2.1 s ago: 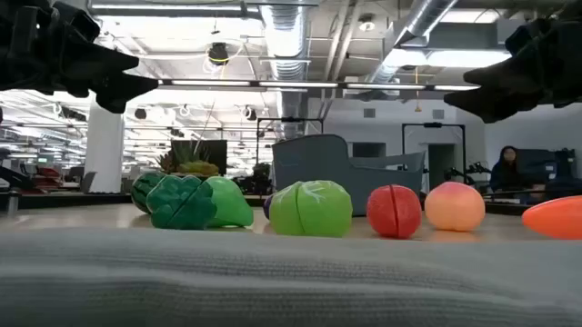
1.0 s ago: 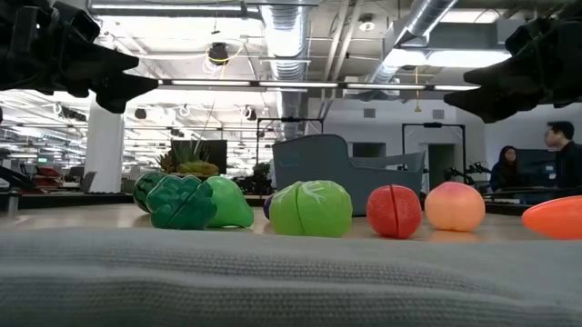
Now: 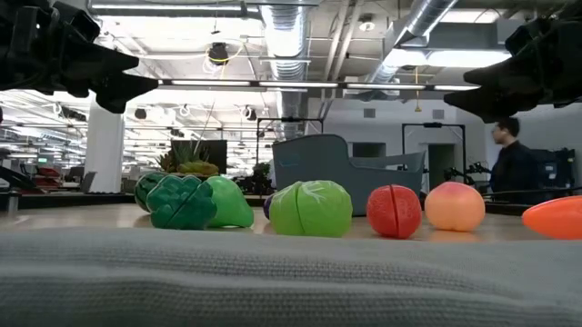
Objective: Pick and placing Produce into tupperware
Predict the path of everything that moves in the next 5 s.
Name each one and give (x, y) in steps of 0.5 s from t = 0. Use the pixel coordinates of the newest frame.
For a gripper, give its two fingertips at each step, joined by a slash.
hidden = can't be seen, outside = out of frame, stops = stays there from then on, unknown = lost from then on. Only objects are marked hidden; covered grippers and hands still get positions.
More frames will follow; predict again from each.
robot's left gripper: (157, 86)/(139, 67) (157, 86)/(139, 67) (157, 86)/(139, 67) (157, 86)/(139, 67) (157, 86)/(139, 67) (157, 86)/(139, 67) (157, 86)/(139, 67) (157, 86)/(139, 67) (156, 60)/(136, 19) (161, 76)/(155, 37) (160, 93)/(156, 54)
robot's right gripper: (464, 80)/(444, 101) (464, 80)/(444, 101) (464, 80)/(444, 101) (464, 80)/(444, 101) (464, 80)/(444, 101) (464, 80)/(444, 101) (464, 80)/(444, 101) (464, 80)/(444, 101) (464, 80)/(444, 101) (462, 27)/(445, 81) (452, 41)/(443, 91)

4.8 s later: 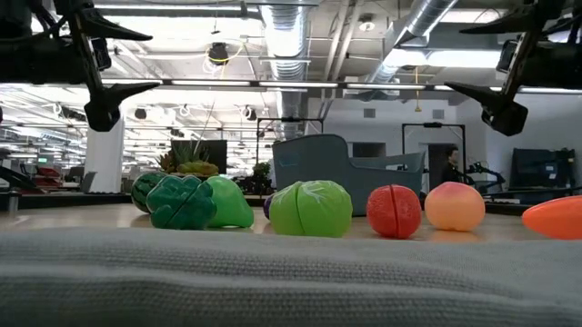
robot's left gripper: (159, 85)/(153, 44) (160, 94)/(156, 55) (159, 98)/(156, 59) (158, 73)/(149, 30) (158, 80)/(151, 38) (144, 53)/(130, 0) (52, 47)/outside (78, 27)/outside outside outside (4, 130)/outside
robot's right gripper: (457, 33)/(444, 86) (451, 42)/(443, 91) (451, 41)/(443, 90) (449, 46)/(442, 92) (448, 48)/(443, 94) outside/(452, 28) outside outside outside outside outside

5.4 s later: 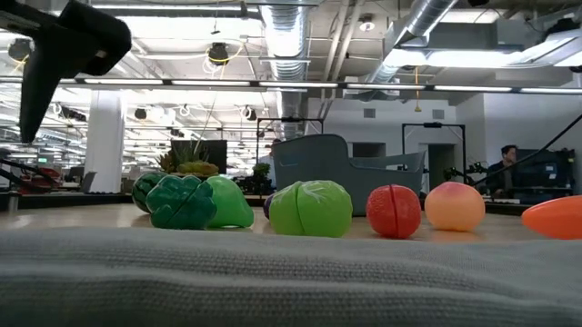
purple toy onion: hidden hidden hidden hidden hidden hidden hidden (187, 58) (265, 34) (282, 56) (314, 81)
robot's left gripper: (27, 142)/outside (19, 166)/outside (0, 188)/outside outside outside outside (114, 159)/(39, 146) (220, 77)/(200, 54) (278, 56)/(283, 40) (291, 76)/(303, 67) (322, 98)/(335, 90)

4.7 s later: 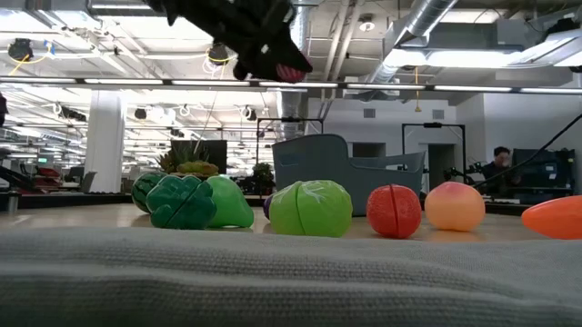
purple toy onion: (288, 64) (332, 92) (331, 127) hidden hidden hidden hidden hidden hidden hidden hidden
robot's left gripper: (297, 82)/(309, 73) (337, 107)/(351, 100) (333, 146)/(346, 143) (325, 157)/(339, 153) (327, 156)/(342, 153) (328, 143)/(339, 137) (306, 81)/(303, 55) outside outside outside outside
robot's right gripper: outside outside outside outside outside outside outside outside outside/(550, 7) outside outside

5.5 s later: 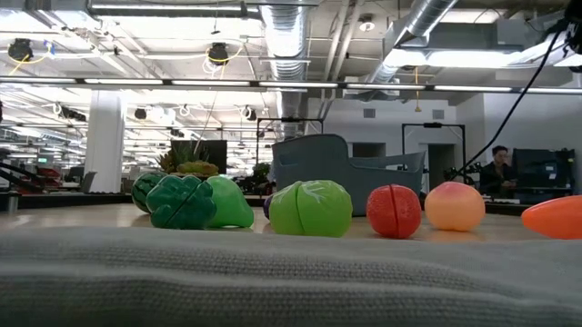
orange toy carrot: (562, 218) (562, 218) (562, 218) (562, 218) (562, 218) (562, 218) (561, 216) (556, 205) (551, 194) (540, 168) (473, 88)
robot's left gripper: outside outside (152, 29)/outside (147, 37)/(138, 2) (145, 39)/(134, 5) (142, 46)/(131, 14) stops
robot's right gripper: outside outside/(563, 74) outside outside/(575, 174) outside/(572, 202) outside/(579, 213) outside/(579, 235) outside/(579, 243) outside/(578, 243) (539, 183)/(532, 190) (446, 84)/(451, 101)

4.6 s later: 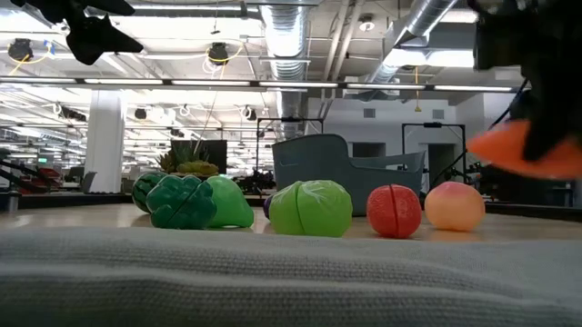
orange toy carrot: (533, 150) (460, 76) (413, 61) (394, 94) (375, 128) (360, 154) hidden hidden hidden hidden hidden
robot's left gripper: (143, 47)/(133, 15) (143, 47)/(133, 15) (143, 47)/(134, 14) (143, 47)/(133, 15) (143, 48)/(133, 17) (143, 50)/(135, 20) (144, 50)/(137, 20) (146, 51)/(144, 24) stops
robot's right gripper: (524, 161)/(519, 171) (433, 76)/(439, 92) (393, 61)/(401, 73) (354, 94)/(363, 105) (337, 145)/(347, 154) (334, 156)/(345, 165) (321, 123)/(332, 137) (381, 85)/(386, 101) (437, 63)/(438, 85) (462, 103)/(460, 125) (474, 119)/(471, 135)

